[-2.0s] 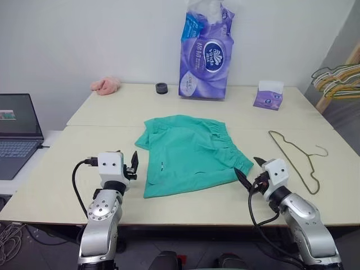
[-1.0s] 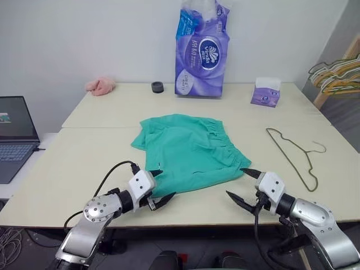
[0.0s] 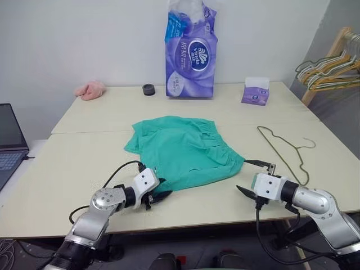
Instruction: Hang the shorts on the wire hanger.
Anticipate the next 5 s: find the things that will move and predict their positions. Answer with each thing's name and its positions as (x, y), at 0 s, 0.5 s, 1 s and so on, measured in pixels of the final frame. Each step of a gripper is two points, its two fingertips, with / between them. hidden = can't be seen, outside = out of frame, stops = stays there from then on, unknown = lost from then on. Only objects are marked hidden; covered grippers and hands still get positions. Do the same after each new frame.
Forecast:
green shorts: (181, 152) (179, 150) (176, 148) (177, 163) (188, 173) (183, 31) (183, 133) (178, 174) (182, 178) (184, 182) (187, 186)
olive green wire hanger: (288, 153) (286, 153) (284, 153) (287, 153) (284, 150) (280, 141) (258, 133) (276, 142) stops
left gripper: (173, 191)/(166, 180) (164, 183)/(159, 175) (156, 174)/(151, 169) (156, 201)/(150, 194) (161, 183)/(157, 178) outside (151, 189)/(147, 184) (140, 245)/(138, 239) (148, 244)/(146, 236) (170, 216)/(166, 199) (192, 187)/(187, 161)
right gripper: (236, 186)/(244, 161) (229, 173)/(234, 159) (222, 161)/(224, 157) (226, 173)/(228, 170) (244, 170)/(246, 166) outside (222, 148)/(224, 146) (221, 184)/(224, 181) (234, 192)/(237, 189) (248, 172)/(256, 161) (263, 152)/(276, 133)

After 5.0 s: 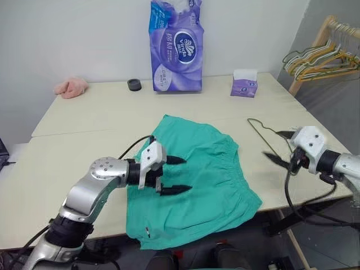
olive green wire hanger: (277, 143) (273, 141) (270, 141) (268, 143) (256, 137) (227, 120) (200, 131) (192, 133) (190, 129) (191, 130) (201, 152)
left gripper: (192, 187)/(187, 161) (200, 174)/(194, 148) (204, 170)/(197, 145) (205, 171)/(199, 145) (196, 151)/(187, 129) (170, 120)/(158, 106) (170, 152)/(164, 136) (170, 166)/(167, 153) (169, 163)/(167, 160) (169, 161)/(167, 158) (170, 164)/(169, 161)
right gripper: (263, 152)/(276, 133) (281, 156)/(293, 144) (286, 160)/(299, 151) (287, 163)/(291, 160) (280, 162)/(283, 155) (262, 123)/(264, 120) (239, 126)/(240, 123) (231, 125)/(232, 122) (231, 120)/(232, 116) (229, 162)/(232, 137) (238, 175)/(247, 149)

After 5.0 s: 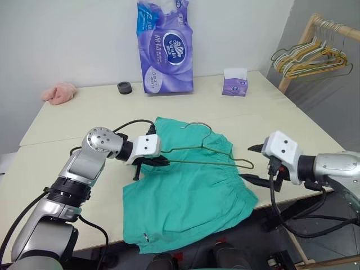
olive green wire hanger: (201, 152) (204, 158) (207, 160) (220, 160) (246, 163) (268, 173) (263, 170) (254, 163) (245, 157) (232, 154) (220, 153)
left gripper: (170, 164)/(169, 161) (172, 167)/(171, 164) (176, 169)/(176, 164) (176, 159)/(174, 148) (171, 148)/(166, 133) (175, 162)/(172, 146) (176, 161)/(172, 144) (176, 156)/(171, 140) (176, 151)/(171, 135) (176, 151)/(172, 134) (175, 155)/(175, 134)
right gripper: (238, 175)/(247, 149) (228, 178)/(234, 161) (227, 176)/(229, 170) (238, 182)/(241, 178) (262, 191)/(265, 187) (282, 202)/(285, 199) (275, 199)/(278, 196) (265, 192)/(268, 188) (255, 184)/(257, 181) (244, 178)/(246, 175) (234, 173)/(237, 170)

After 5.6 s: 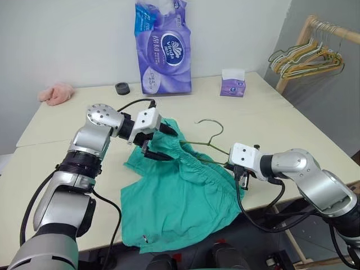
green shorts: (178, 191) (177, 190) (175, 191) (176, 190) (175, 190) (176, 190) (182, 193) (198, 189) (201, 192) (207, 187) (213, 186)
olive green wire hanger: (205, 151) (204, 152) (202, 154) (201, 156) (192, 151) (193, 148) (197, 142) (202, 139) (198, 155) (203, 155) (206, 160)
left gripper: (174, 159)/(178, 135) (175, 164)/(172, 145) (175, 161)/(172, 156) (174, 163)/(171, 158) (167, 160)/(165, 156) (168, 157)/(165, 153) (171, 154)/(169, 150) (174, 153)/(171, 150) (170, 160)/(167, 156) (179, 160)/(177, 156) (179, 166)/(178, 162)
right gripper: (223, 167)/(226, 164) (224, 166)/(226, 163) (229, 171)/(232, 162) (248, 190)/(253, 164) (232, 196)/(248, 181) (216, 202)/(231, 191) (233, 188)/(236, 186) (249, 175)/(252, 173) (249, 173)/(252, 170) (245, 163)/(248, 160) (247, 159)/(250, 157)

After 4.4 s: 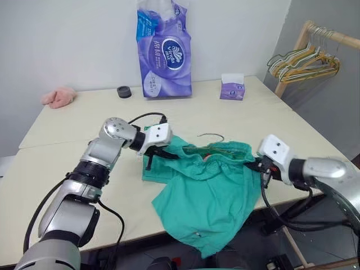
green shorts: (206, 187) (214, 186) (211, 183) (214, 183) (215, 183) (216, 186) (215, 186) (214, 186) (216, 186) (219, 187) (219, 187)
olive green wire hanger: (202, 154) (205, 160) (208, 161) (212, 161) (214, 162) (215, 162) (214, 160) (215, 159) (218, 160) (227, 166) (228, 158)
left gripper: (179, 158)/(177, 155) (178, 166)/(177, 162) (183, 165)/(182, 161) (186, 166)/(184, 162) (188, 166)/(186, 163) (188, 168)/(187, 164) (184, 166)/(181, 159) (177, 164)/(173, 151) (172, 156)/(170, 150) (172, 150)/(170, 146) (175, 149)/(173, 145)
right gripper: (243, 164)/(246, 161) (252, 157)/(255, 155) (228, 166)/(231, 163) (246, 181)/(251, 154) (237, 182)/(245, 159) (240, 176)/(243, 169) (241, 176)/(243, 172) (241, 178)/(244, 174) (244, 182)/(247, 178) (251, 187)/(254, 183) (248, 182)/(251, 178)

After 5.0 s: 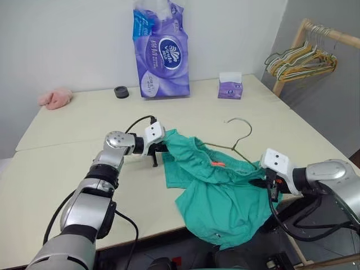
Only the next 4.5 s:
green shorts: (219, 187) (217, 178) (223, 180) (231, 181) (292, 161) (331, 146) (346, 151) (349, 160) (352, 152) (343, 143)
olive green wire hanger: (228, 158) (235, 146) (253, 146) (257, 145) (338, 126) hidden hidden hidden hidden hidden
left gripper: (175, 149)/(173, 145) (175, 136)/(173, 133) (188, 133)/(186, 130) (182, 141)/(178, 126) (239, 147)/(235, 129) (290, 139)/(285, 118) (323, 131)/(316, 107) (340, 123)/(334, 97) (340, 123)/(334, 97) (333, 124)/(328, 98)
right gripper: (248, 182)/(251, 178) (249, 177)/(253, 174) (261, 181)/(265, 178) (268, 179)/(272, 177) (329, 171)/(333, 168) outside outside outside outside outside

